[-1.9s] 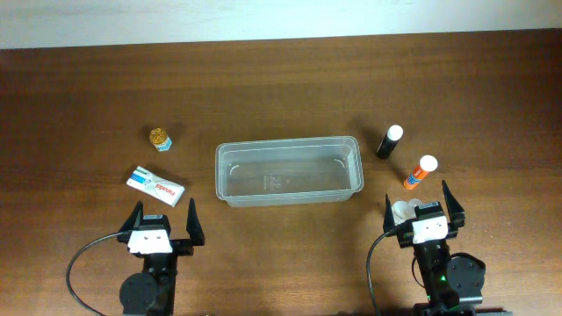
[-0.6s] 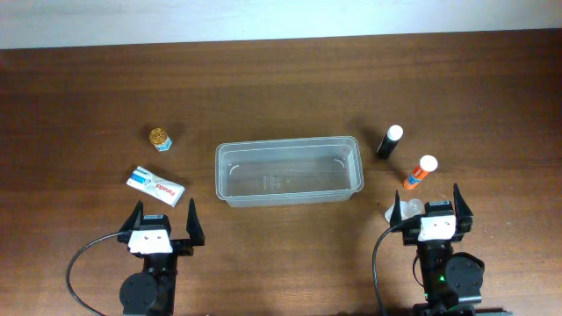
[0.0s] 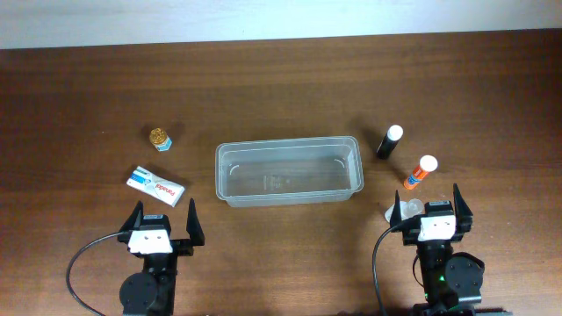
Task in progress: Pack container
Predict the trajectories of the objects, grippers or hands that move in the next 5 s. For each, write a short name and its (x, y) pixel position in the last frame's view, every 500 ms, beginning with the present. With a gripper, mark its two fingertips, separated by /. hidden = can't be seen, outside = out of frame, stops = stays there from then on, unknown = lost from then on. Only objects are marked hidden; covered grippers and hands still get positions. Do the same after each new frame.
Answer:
robot's right gripper: (399, 193)/(447, 187) (399, 193)/(447, 187) (392, 194)/(440, 187) (409, 184)/(461, 176) (387, 191)/(432, 187) (391, 213)/(437, 217) (404, 199)/(453, 204) (393, 199)/(439, 203) (390, 200)/(423, 203) (387, 215)/(419, 218) (392, 209)/(412, 211)

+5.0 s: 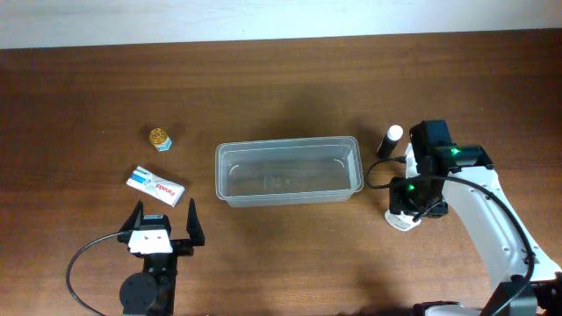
white bottle with clear cap: (405, 213) (406, 216) (406, 218) (403, 214) (387, 189) (372, 163) (357, 159) (344, 156) (344, 158) stops
robot's right gripper: (392, 209)/(412, 211) (393, 213)/(412, 214) (399, 212)/(407, 213) (402, 215)/(409, 216) (406, 185)/(414, 186) (371, 158)/(378, 158) (357, 147)/(364, 147) (339, 152)/(347, 151) stops

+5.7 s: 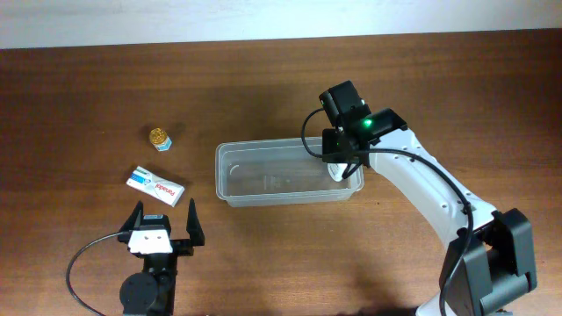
dark bottle with white cap: hidden (390, 142) (390, 142) (390, 142) (390, 142) (390, 142) (390, 143) (394, 140) (388, 120) (336, 118) (318, 148)
robot's right gripper: (334, 151)/(348, 151) (339, 129)/(361, 129) (395, 106)/(423, 112) (391, 115)/(418, 120) (384, 131)/(408, 135) (385, 132)/(404, 135) (387, 137)/(399, 138) (390, 139)/(396, 140) (395, 106)/(403, 107) (323, 114)/(331, 112) (313, 145)/(325, 141)

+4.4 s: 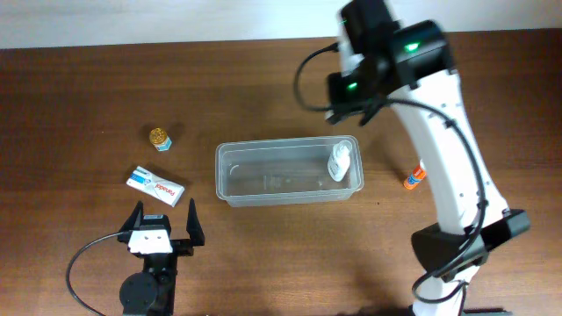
dark bottle with white cap: (341, 111) (317, 145) (320, 159) (320, 168) stops
robot's right gripper: (337, 107)/(346, 105) (313, 141)/(324, 137) (314, 159)/(325, 154) (317, 154)/(328, 150) (317, 148)/(338, 140) (386, 139)/(422, 139) (419, 139)/(454, 147) (409, 158)/(438, 164) (414, 164)/(430, 167) (416, 165)/(427, 167) (422, 158)/(433, 160)

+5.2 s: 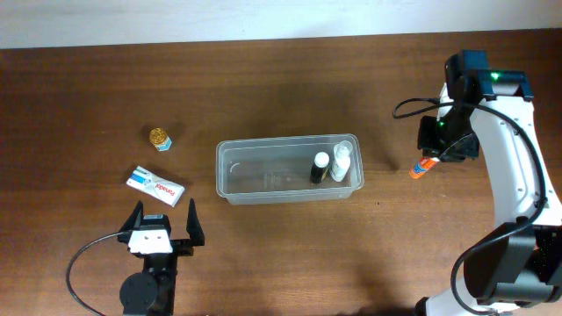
orange tube with white cap: (427, 162) (410, 155) (381, 156) (360, 158) (351, 166) (349, 172) stops
robot's right gripper: (425, 157)/(436, 159) (414, 146)/(426, 147) (374, 154)/(386, 152) (361, 148)/(372, 147) (347, 162)/(357, 160) (347, 169)/(357, 167) (349, 167)/(360, 165) (347, 166)/(358, 165) (346, 167)/(357, 165) (344, 166)/(354, 165) (344, 171)/(354, 170)

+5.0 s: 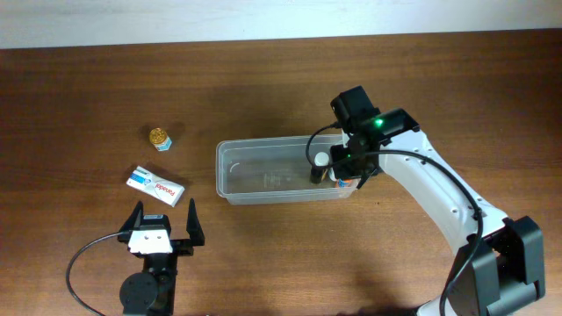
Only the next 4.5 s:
robot's left gripper: (143, 202)/(190, 200) (143, 202)/(190, 200) (143, 202)/(190, 200) (143, 202)/(190, 200) (147, 200)/(194, 200) (132, 177)/(187, 182) (165, 137)/(214, 151) (144, 136)/(184, 121) (131, 178)/(160, 148) (128, 181)/(162, 156)
robot's right gripper: (344, 171)/(354, 170) (338, 174)/(360, 171) (339, 147)/(375, 142) (423, 108)/(474, 122) (459, 112)/(510, 133) stops

